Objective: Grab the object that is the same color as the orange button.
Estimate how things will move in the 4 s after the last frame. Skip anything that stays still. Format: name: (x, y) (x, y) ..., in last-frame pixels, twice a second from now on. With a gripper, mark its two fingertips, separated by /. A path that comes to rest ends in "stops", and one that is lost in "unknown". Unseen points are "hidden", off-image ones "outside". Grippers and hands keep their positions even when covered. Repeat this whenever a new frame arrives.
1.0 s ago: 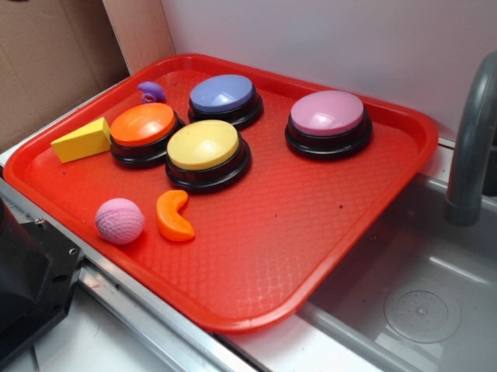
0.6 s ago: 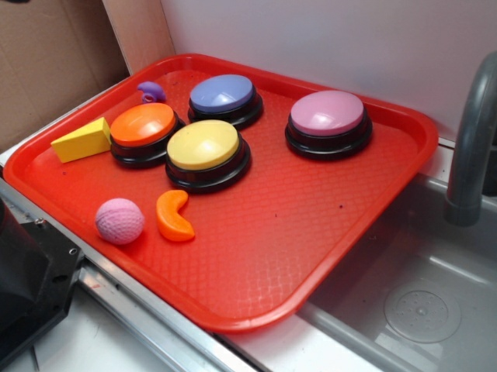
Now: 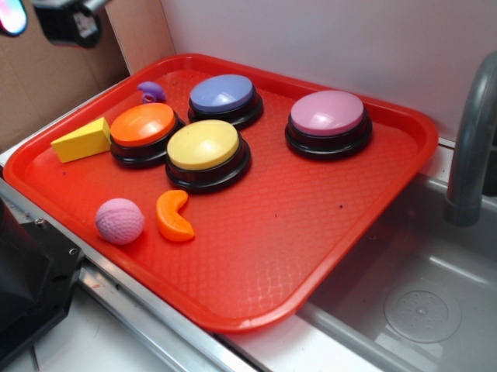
orange fruit slice: (172, 217) (172, 217) (172, 217) (172, 217) (169, 219) (167, 219) (158, 222) (159, 211) (161, 159)
pink dimpled ball: (120, 221) (120, 221) (120, 221) (120, 221) (120, 221) (119, 221) (116, 222) (118, 214) (121, 180)
robot's right gripper: (26, 38)/(83, 47) (76, 99)/(135, 110) (117, 157)/(173, 169) (136, 185)/(190, 199) (152, 204)/(204, 217) (152, 208)/(202, 216) (159, 210)/(186, 213) (156, 207)/(182, 209) (154, 148)/(183, 146)

